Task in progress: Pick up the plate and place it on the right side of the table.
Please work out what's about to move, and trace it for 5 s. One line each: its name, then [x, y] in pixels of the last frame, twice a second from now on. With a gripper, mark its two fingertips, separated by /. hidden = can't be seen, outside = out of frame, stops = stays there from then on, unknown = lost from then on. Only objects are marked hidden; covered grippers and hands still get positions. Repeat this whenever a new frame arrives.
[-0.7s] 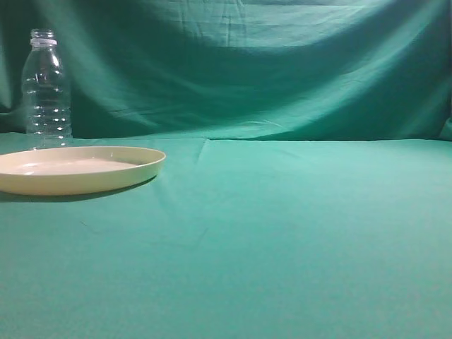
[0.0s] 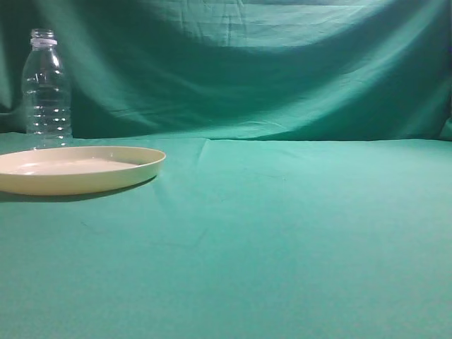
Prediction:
cream round plate: [74, 169] [74, 169] [74, 169] [74, 169] [74, 169] [74, 169] [74, 169] [74, 169] [82, 161] [150, 76] [311, 41]
black robot gripper: outside outside outside outside [304, 40]/[319, 45] [229, 77]/[242, 80] [166, 121]/[186, 123] [138, 155]/[172, 158] [147, 147]/[166, 147] outside outside

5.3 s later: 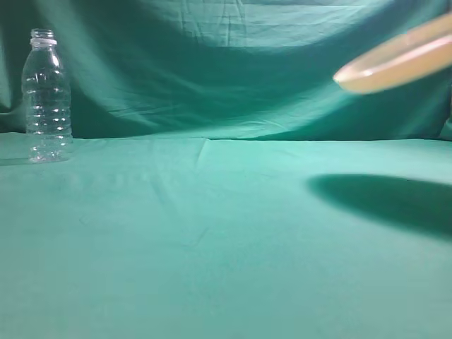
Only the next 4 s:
cream round plate: [418, 51] [434, 152] [434, 174] stops

